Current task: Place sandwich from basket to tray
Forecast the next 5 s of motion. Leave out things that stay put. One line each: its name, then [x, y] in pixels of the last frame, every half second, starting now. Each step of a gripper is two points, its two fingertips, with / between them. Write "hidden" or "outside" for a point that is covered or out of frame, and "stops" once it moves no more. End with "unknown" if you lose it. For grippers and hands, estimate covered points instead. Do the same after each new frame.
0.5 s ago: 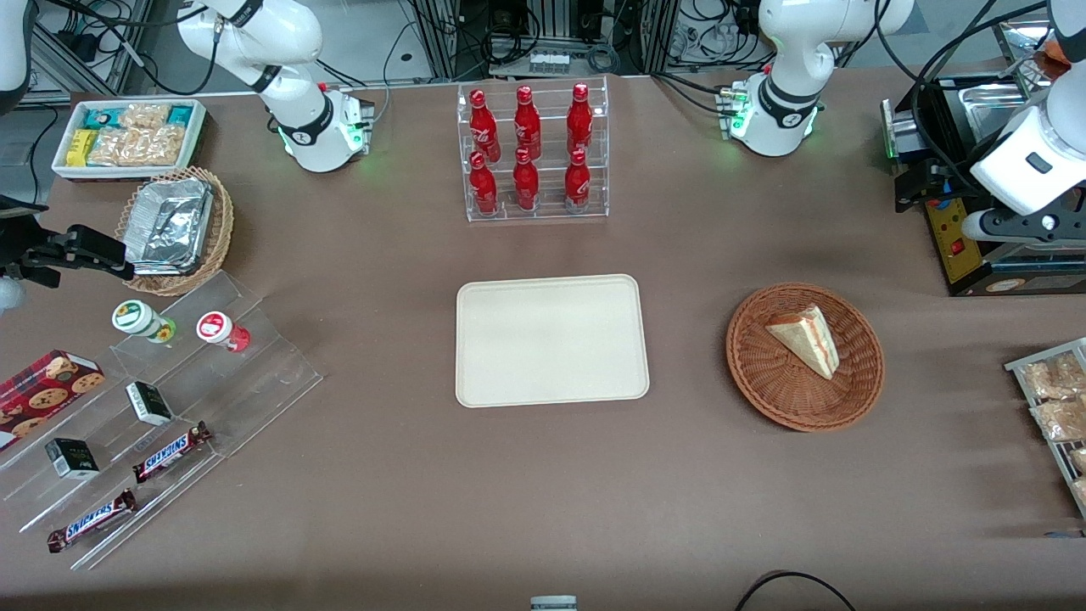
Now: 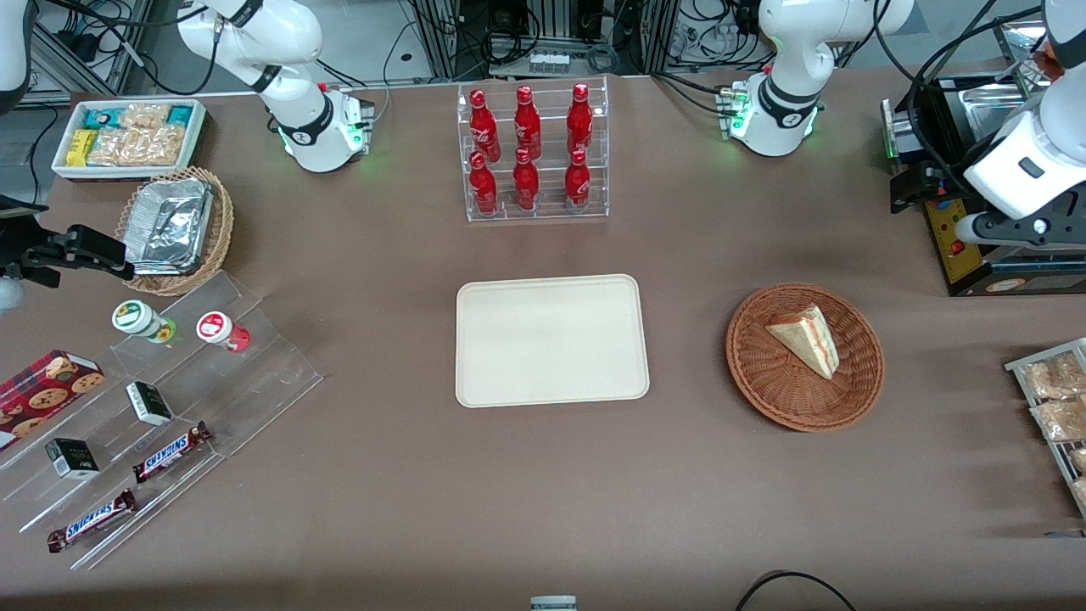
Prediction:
triangular sandwich: [806, 338] [806, 338] [806, 338] [806, 338] [806, 338] [806, 338] [806, 338] [806, 338] [809, 338] [803, 344] [734, 346]
gripper: [895, 207]/[964, 210] [870, 244]/[933, 247] [843, 284]/[900, 286] [826, 310]/[879, 305] [814, 334]/[857, 313] [793, 347]/[826, 315] [796, 341]/[830, 311] [795, 342]/[827, 312] [800, 334]/[817, 318] [806, 334]/[813, 328] [739, 333]/[746, 329]

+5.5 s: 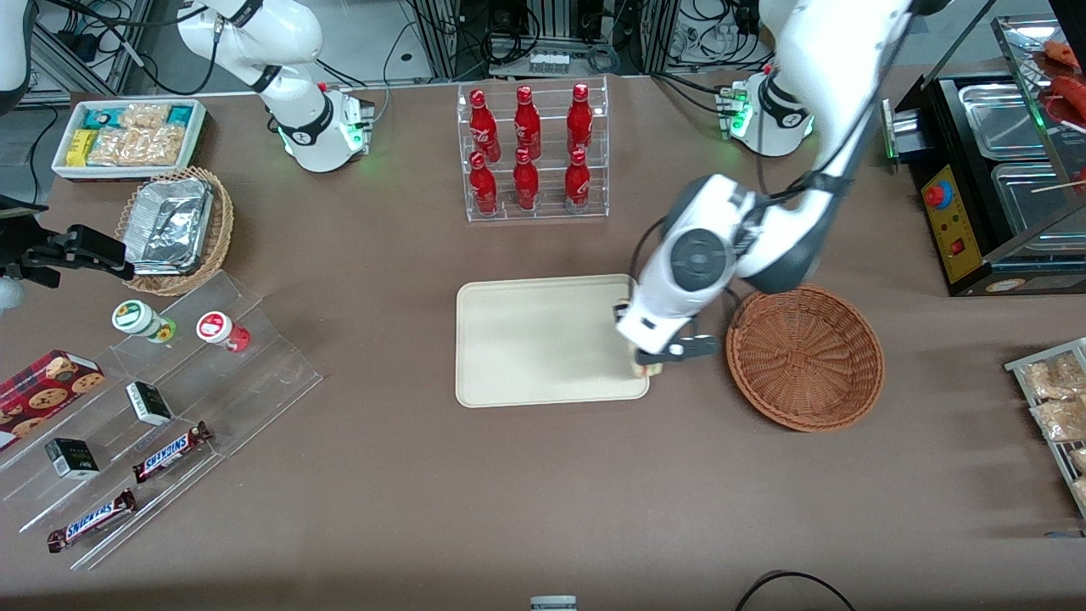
triangular sandwich: [646, 346] [589, 341] [575, 340] [563, 340] stops
gripper: [641, 319]/[649, 318] [586, 315]/[594, 314] [561, 315]/[569, 314] [554, 320]/[562, 319] [555, 322]/[563, 320] [542, 324]/[573, 318] [533, 326]/[577, 318] [543, 318]/[591, 308] [584, 305]/[640, 304] [684, 326]/[742, 338] [783, 309]/[845, 325]

